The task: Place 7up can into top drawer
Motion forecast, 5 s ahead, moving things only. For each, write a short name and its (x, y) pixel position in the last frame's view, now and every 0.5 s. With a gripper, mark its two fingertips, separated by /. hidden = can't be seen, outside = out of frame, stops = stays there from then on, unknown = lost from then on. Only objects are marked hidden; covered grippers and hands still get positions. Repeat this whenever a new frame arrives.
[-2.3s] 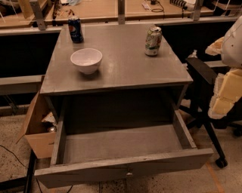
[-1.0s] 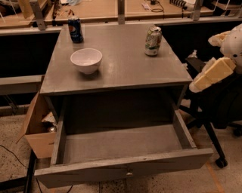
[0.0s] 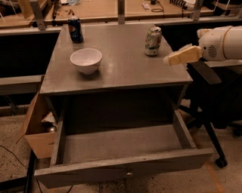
silver and green 7up can: (153, 41) (153, 41) (153, 41) (153, 41) (153, 41) (154, 40) (158, 35) (158, 39) (155, 41) (148, 45) (130, 63)
robot gripper: (166, 61)/(198, 32) (159, 60)/(191, 33) (152, 58)/(184, 35) (147, 55)/(176, 35) (146, 47)/(164, 34) (146, 39)/(155, 33) (150, 34)/(155, 29) (150, 36)/(154, 31) (148, 38)/(152, 32) (140, 43)/(145, 37) (122, 62)/(127, 54)

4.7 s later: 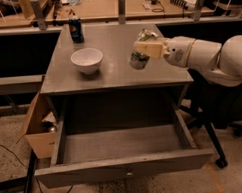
silver and green 7up can: (143, 49) (127, 66) (119, 76) (112, 83) (108, 93) (108, 101) (108, 112) (109, 123) (109, 127) (108, 127) (107, 126)
robot gripper: (135, 47)/(140, 40) (119, 66)/(124, 57) (112, 77)/(115, 66) (106, 86)/(109, 73) (103, 97)/(104, 81) (102, 105)/(104, 88) (102, 117)/(104, 100) (104, 129)/(105, 112) (103, 134)/(104, 117) (102, 132)/(104, 117) (103, 132)/(108, 113)

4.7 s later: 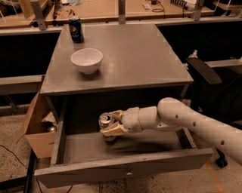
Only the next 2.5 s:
robot gripper: (101, 132)/(104, 118) (104, 132)/(110, 110) (106, 133)/(116, 102) (110, 130)/(121, 98) (117, 122)/(124, 102) (124, 113)/(126, 105)

